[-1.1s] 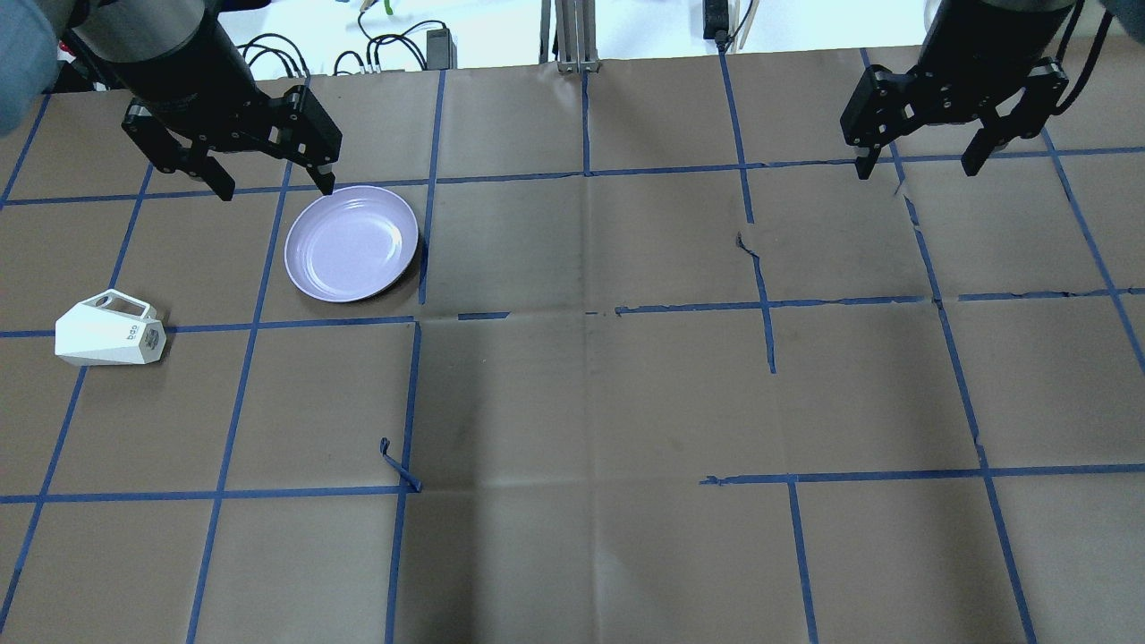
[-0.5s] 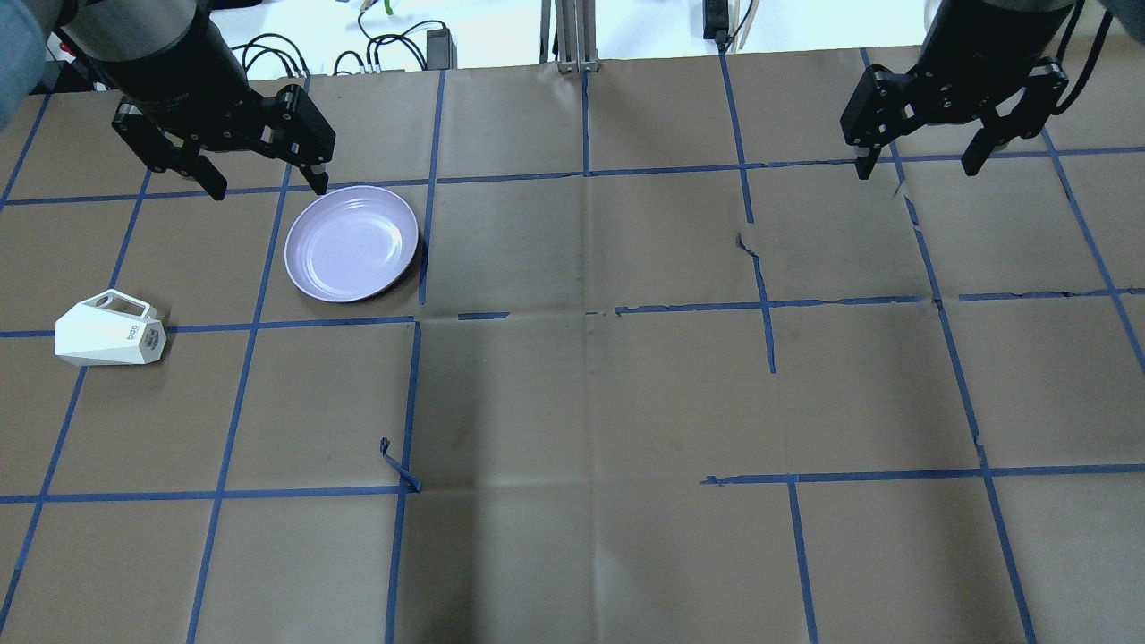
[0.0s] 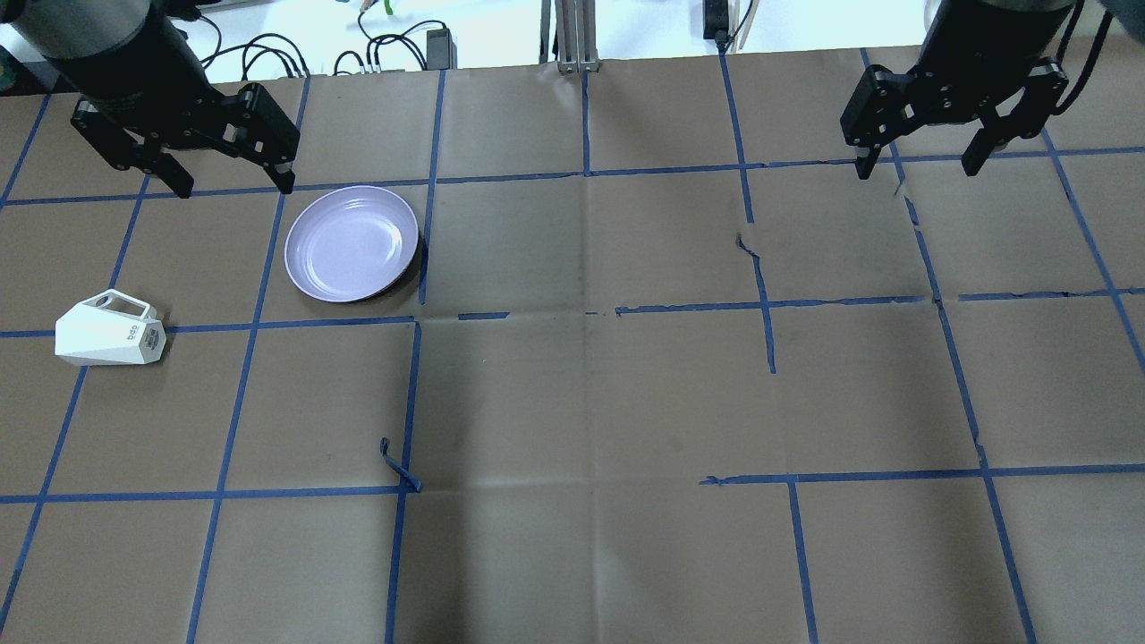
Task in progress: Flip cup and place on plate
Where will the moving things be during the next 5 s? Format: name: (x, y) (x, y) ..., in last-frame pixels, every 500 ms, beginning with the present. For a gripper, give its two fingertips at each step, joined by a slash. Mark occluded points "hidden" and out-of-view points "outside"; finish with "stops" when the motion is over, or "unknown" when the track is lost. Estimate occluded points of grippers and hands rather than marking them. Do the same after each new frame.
white faceted cup: (111, 331) (111, 331) (111, 331) (111, 331) (111, 331) (111, 331) (111, 331) (111, 331) (110, 329) (121, 299) (152, 246)
robot's left gripper: (243, 188)/(325, 185) (118, 194)/(195, 197) outside/(14, 264) outside (8, 271)/(50, 271) (62, 284)/(93, 279) (98, 309)/(116, 301) (132, 316)/(139, 306) (151, 316)/(153, 309) (149, 287)/(150, 286) (184, 231)/(186, 229)

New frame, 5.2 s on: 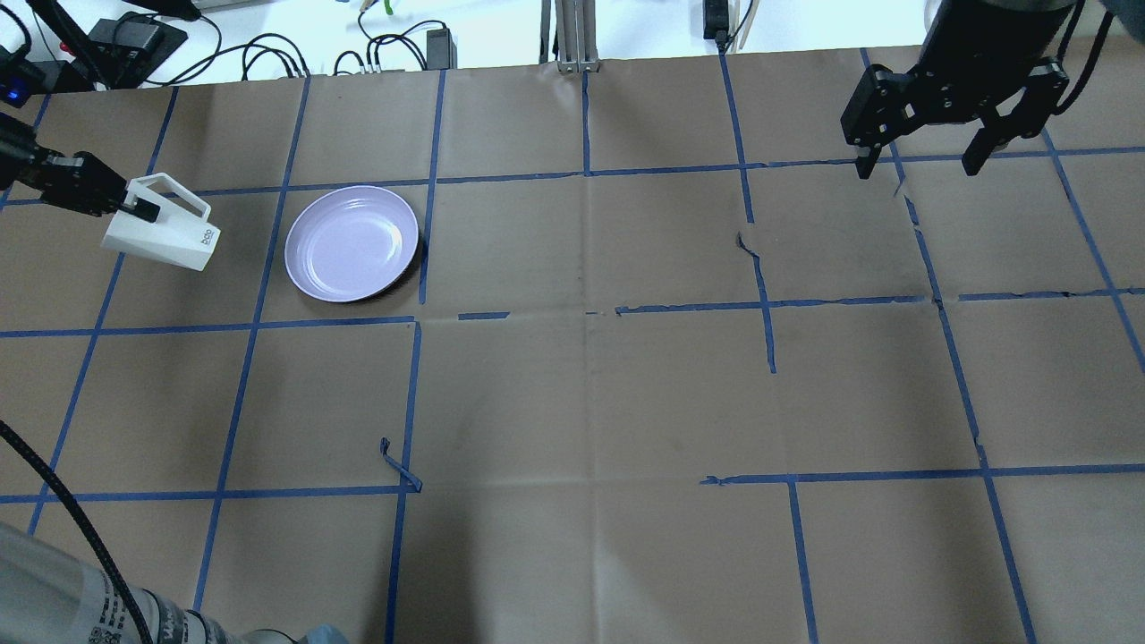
white faceted cup: (163, 227) (255, 206) (293, 217) (327, 231) (340, 239) stops
robot's left gripper: (213, 214)/(216, 212) (309, 194)/(314, 193) (375, 199)/(381, 200) (388, 219)/(394, 220) (383, 228)/(402, 230) (350, 200)/(406, 206) (332, 174)/(401, 176) (311, 173)/(390, 174) (299, 211)/(382, 213) stops

